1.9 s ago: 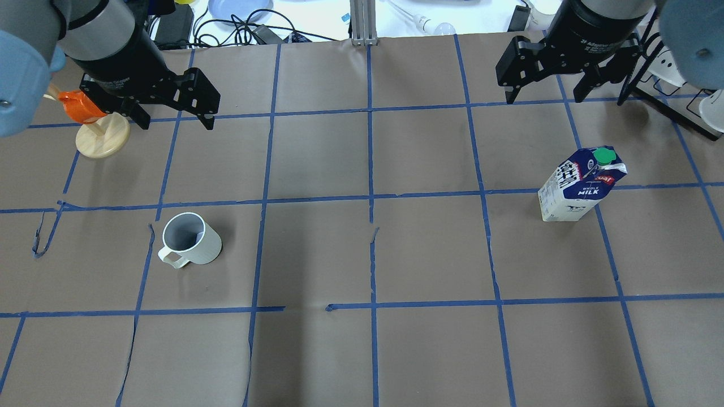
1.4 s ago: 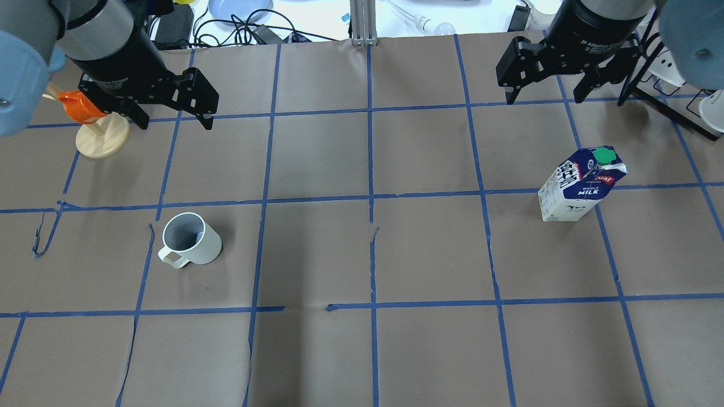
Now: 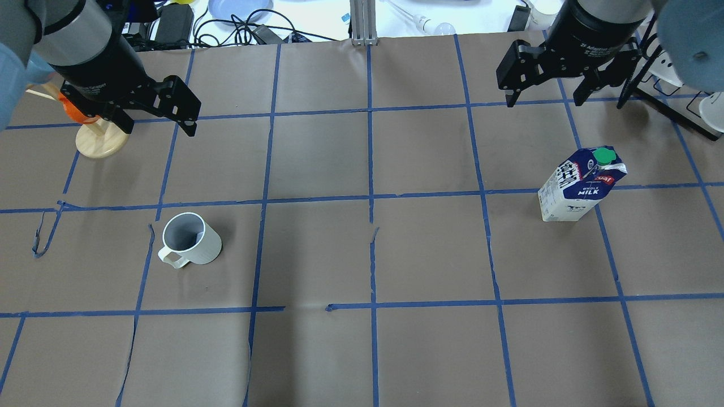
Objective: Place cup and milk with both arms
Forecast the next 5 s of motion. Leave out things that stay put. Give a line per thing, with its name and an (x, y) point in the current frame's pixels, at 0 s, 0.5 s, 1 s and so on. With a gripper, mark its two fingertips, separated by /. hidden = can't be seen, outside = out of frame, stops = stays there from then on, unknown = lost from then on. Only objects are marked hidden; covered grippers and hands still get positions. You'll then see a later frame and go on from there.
white mug: (190, 240) (190, 240) (190, 240) (190, 240) (190, 240) (190, 240) (190, 240) (190, 240) (190, 240) (191, 236) (202, 219)
robot's left gripper: (134, 129)/(191, 131) (134, 129)/(192, 129) (135, 130)/(193, 129) (136, 130)/(193, 130) (139, 135)/(196, 134) (140, 136)/(197, 135) (122, 145)/(175, 144) (122, 194)/(167, 195) (139, 223)/(181, 224) (156, 230)/(179, 231) (172, 214)/(173, 214)
robot's right gripper: (512, 100)/(574, 99) (511, 99)/(573, 99) (511, 100)/(573, 99) (511, 99)/(573, 99) (511, 100)/(573, 99) (511, 100)/(573, 99) (511, 100)/(573, 100) (511, 100)/(573, 100) (511, 100)/(573, 100) (513, 102)/(575, 101) (540, 116)/(599, 113)

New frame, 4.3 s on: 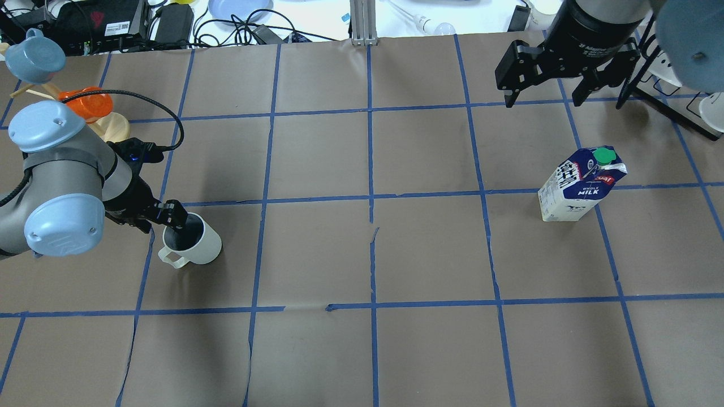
white mug: (190, 240) (192, 230) (234, 186) (301, 188) (341, 195) (355, 209) (365, 238) (371, 256) stops
blue and white milk carton: (580, 184) (580, 184) (580, 184) (580, 184) (580, 184) (581, 184) (583, 177) (567, 174) (519, 176) (473, 189) (441, 217)
robot's left gripper: (149, 229)/(182, 229) (168, 227)/(172, 227) (208, 181)/(209, 181) (280, 179)/(282, 178) (325, 191)/(326, 191) (339, 214)/(341, 214) (344, 249)/(345, 249) (350, 253)/(352, 253) (327, 228)/(359, 229) (264, 195)/(311, 197) (222, 182)/(272, 186)
robot's right gripper: (511, 100)/(573, 100) (524, 112)/(584, 109) (572, 118)/(630, 116) (579, 131)/(631, 128) (579, 154)/(627, 151) (581, 170)/(619, 167) (590, 169)/(610, 167) (585, 154)/(604, 153) (528, 154)/(547, 153) (460, 174)/(481, 174) (432, 209)/(452, 210)

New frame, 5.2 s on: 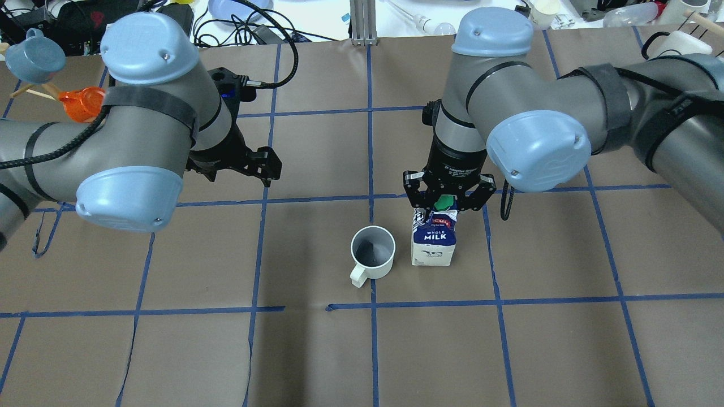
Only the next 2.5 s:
robot's left gripper: (213, 173)/(263, 177) (179, 142)/(233, 147) (156, 112)/(212, 116) (156, 106)/(211, 109) (162, 108)/(218, 109) (169, 124)/(225, 125)
robot's right gripper: (428, 215)/(448, 216) (419, 219)/(438, 220) (415, 222)/(438, 223) (411, 181)/(462, 182) (455, 102)/(517, 103) (491, 88)/(554, 88)

